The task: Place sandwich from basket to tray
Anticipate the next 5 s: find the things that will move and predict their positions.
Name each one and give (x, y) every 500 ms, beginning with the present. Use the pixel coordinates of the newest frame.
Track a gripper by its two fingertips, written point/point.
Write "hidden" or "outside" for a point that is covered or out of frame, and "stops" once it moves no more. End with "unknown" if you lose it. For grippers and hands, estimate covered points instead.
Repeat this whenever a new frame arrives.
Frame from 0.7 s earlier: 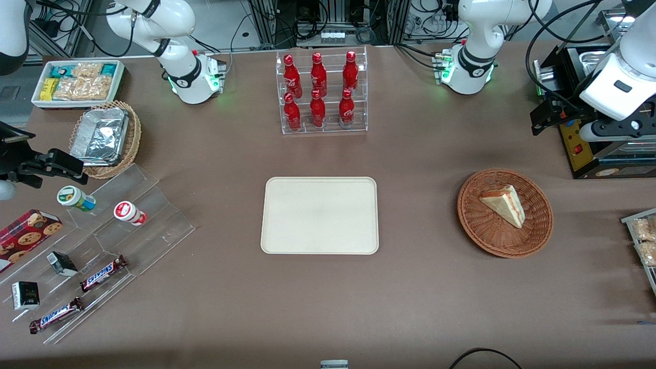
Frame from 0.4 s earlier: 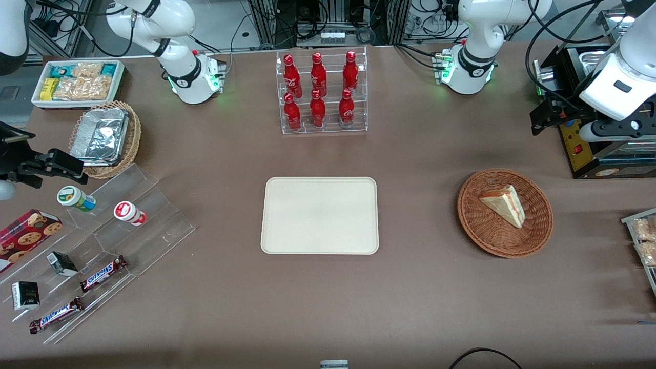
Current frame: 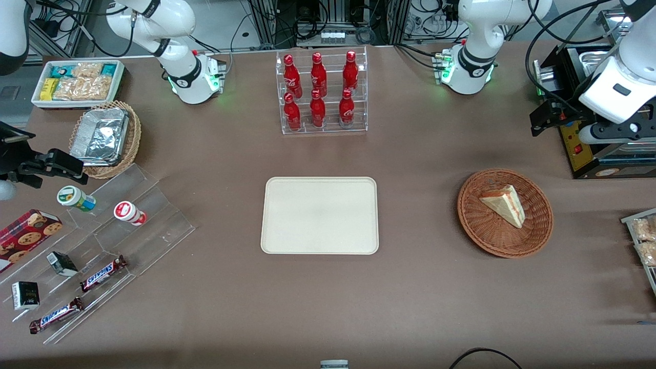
gripper: (534, 134)/(578, 131) (554, 144)/(594, 137) (552, 175)/(583, 160) (533, 203)/(557, 184) (513, 212)/(530, 192) (506, 213)/(523, 193) (500, 212)/(514, 193) (504, 205)/(510, 198) (491, 213)/(498, 207) (419, 213)/(428, 210) (363, 212)/(371, 211)

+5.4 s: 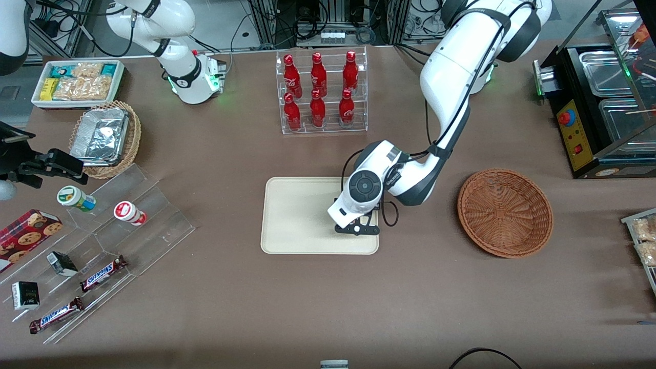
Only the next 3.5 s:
gripper: (351, 208)/(359, 209) (349, 210)/(359, 211) (344, 211)/(363, 212) (362, 214)/(390, 213) (450, 216)/(482, 205) (502, 177)/(539, 167) (543, 145)/(585, 139) (552, 134)/(595, 128)

